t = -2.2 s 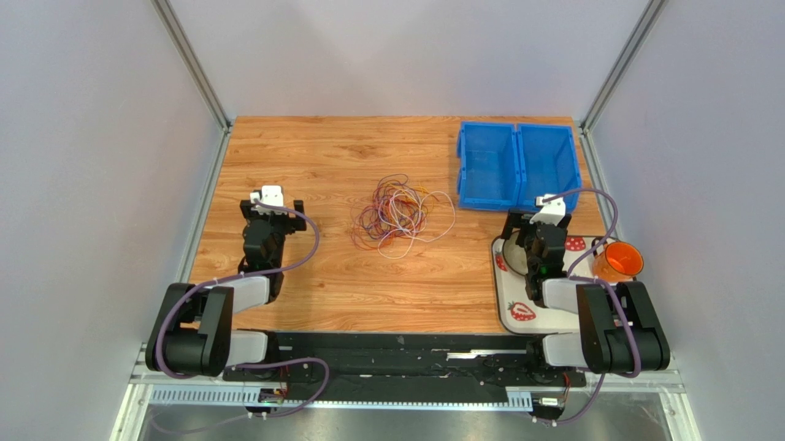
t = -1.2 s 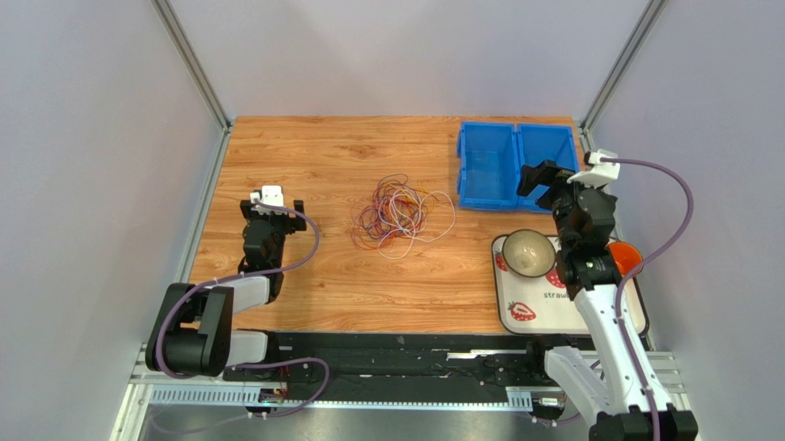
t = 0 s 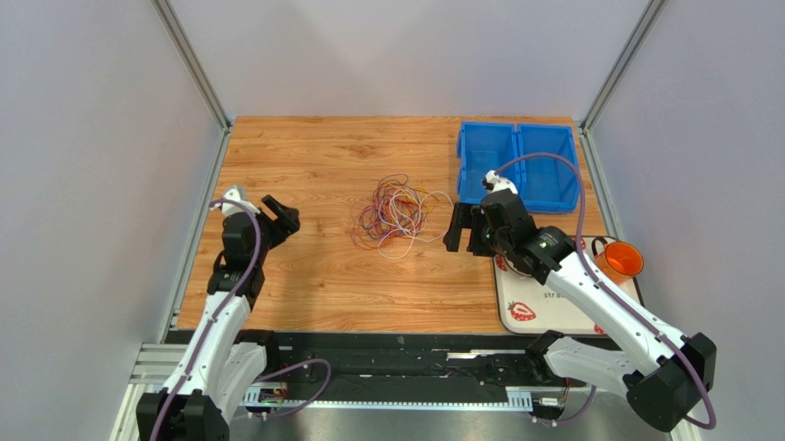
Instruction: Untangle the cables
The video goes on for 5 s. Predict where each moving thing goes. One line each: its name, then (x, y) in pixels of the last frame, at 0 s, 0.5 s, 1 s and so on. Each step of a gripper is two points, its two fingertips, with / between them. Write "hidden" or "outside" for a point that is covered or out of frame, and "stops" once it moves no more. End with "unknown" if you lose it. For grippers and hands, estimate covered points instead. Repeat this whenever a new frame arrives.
orange cable: (388, 219) (388, 219) (388, 219) (388, 219) (387, 215) (387, 198) (392, 169) (433, 116) (530, 103) (612, 110) (543, 73)
robot's left gripper: (271, 224)/(294, 210) (315, 242)/(337, 237) (323, 248)/(343, 244) (323, 248)/(342, 244) (328, 252)/(345, 248) (354, 228)/(371, 227) (381, 218)/(381, 218) (380, 216)/(380, 216) (380, 216)/(380, 216) (376, 217)/(384, 216) (372, 220)/(391, 219)
robot's right gripper: (445, 241)/(480, 244) (389, 248)/(421, 239) (363, 247)/(391, 234) (365, 242)/(381, 234) (369, 226)/(369, 226) (378, 141)/(378, 141) (391, 126)/(391, 126) (456, 53)/(456, 53) (557, 24)/(557, 24) (712, 16)/(712, 16) (587, 6)/(587, 6)

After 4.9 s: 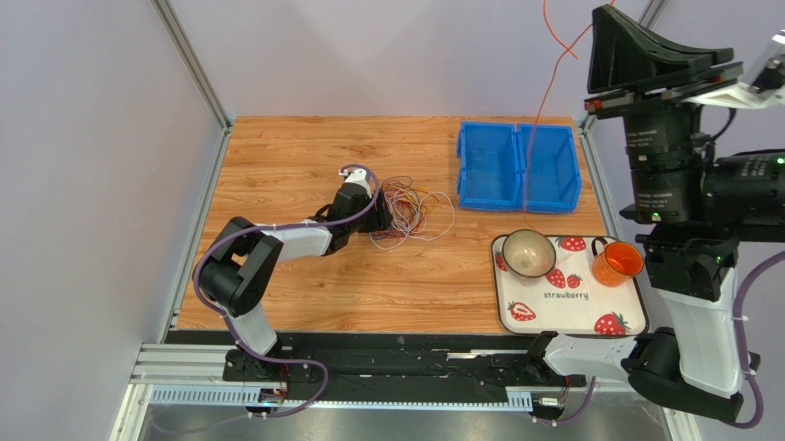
orange cable: (551, 69) (506, 92) (534, 104) (519, 104) (494, 99) (488, 98) (487, 110) (486, 126) (478, 155) (477, 171) (480, 175)
robot's right gripper: (600, 8)/(600, 8) outside outside outside outside outside (514, 39)/(514, 39) (511, 83)/(511, 83) (493, 132)/(493, 132) (481, 137)/(507, 146) (475, 167)/(502, 175)

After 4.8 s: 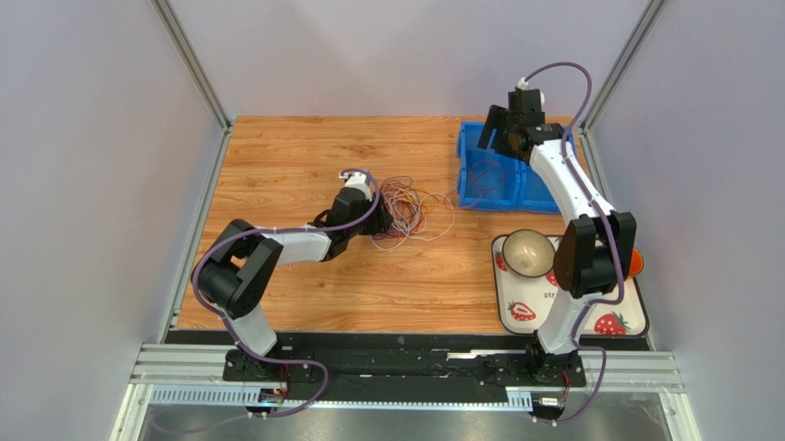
orange cable: (480, 175) (480, 175) (480, 175) (480, 175) (480, 175) (480, 175) (480, 175) (480, 175) (482, 172) (485, 161) (492, 149)
robot's right gripper: (483, 145)/(510, 154) (465, 212)/(486, 221) (465, 204)/(476, 211) (466, 206)/(473, 211) (469, 208)/(472, 210) (469, 206)/(473, 209) (469, 203)/(472, 206) (471, 205)/(471, 205) (482, 177)/(482, 177) (496, 142)/(496, 142) (517, 117)/(517, 117)

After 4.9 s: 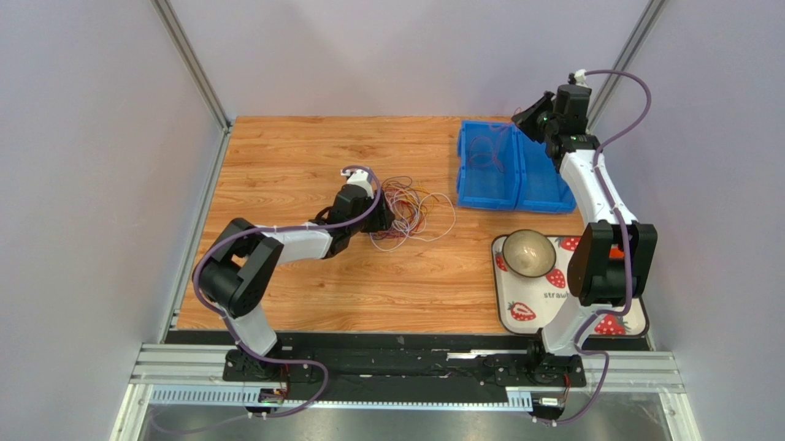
orange cable: (492, 149) (492, 149) (488, 160) stops
white cable: (415, 216) (415, 216) (415, 216) (415, 216) (415, 216) (408, 217) (395, 185) (393, 221) (394, 234) stops
robot's left gripper: (378, 217)/(394, 216) (379, 216)/(395, 215) (379, 217)/(394, 216) (379, 218)/(395, 218) (384, 212)/(397, 212) (390, 210)/(390, 210) (368, 117)/(370, 117) (362, 207)/(387, 210) (349, 227)/(369, 226) stops
robot's right gripper: (515, 118)/(515, 118) (510, 118)/(510, 118) (493, 141)/(503, 150) (475, 158)/(494, 166) (468, 215)/(484, 219) (473, 232)/(487, 235) (470, 231)/(489, 235) (468, 234)/(491, 238) (432, 260)/(452, 260) stops

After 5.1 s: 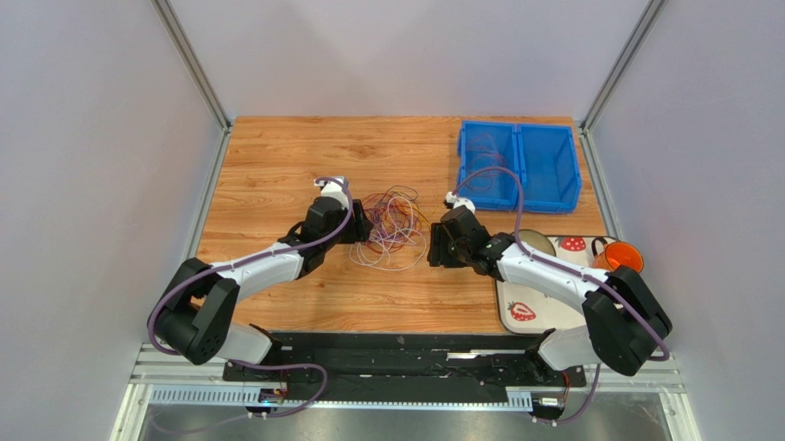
white cable: (394, 234) (394, 234) (394, 234) (394, 234) (394, 234) (394, 234) (394, 234) (394, 234) (394, 234) (397, 230) (413, 196)
robot's right gripper: (429, 258)/(446, 258) (423, 257)/(440, 257) (421, 259)/(435, 259) (425, 259)/(425, 259) (432, 246)/(432, 246) (429, 247)/(442, 247) (419, 247)/(430, 247) (416, 240)/(427, 239) (419, 242)/(426, 241) (425, 233)/(425, 233) (446, 152)/(446, 152)

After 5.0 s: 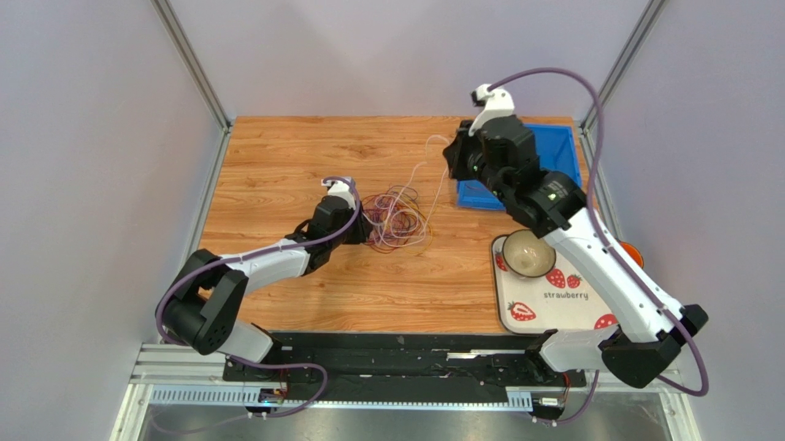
white cable: (411, 200) (457, 119) (492, 105) (512, 97) (529, 106) (547, 116) (569, 122) (516, 98) (508, 71) (532, 93) (502, 86)
robot's left gripper: (364, 227)/(371, 227) (368, 227)/(370, 227) (366, 225)/(366, 225) (366, 227)/(386, 228) (411, 207)/(428, 212) (413, 209)/(413, 209) (374, 200)/(374, 200) (378, 201)/(378, 201) stops
robot's right gripper: (446, 152)/(446, 152) (521, 51)/(521, 51) outside outside outside outside outside outside outside outside outside

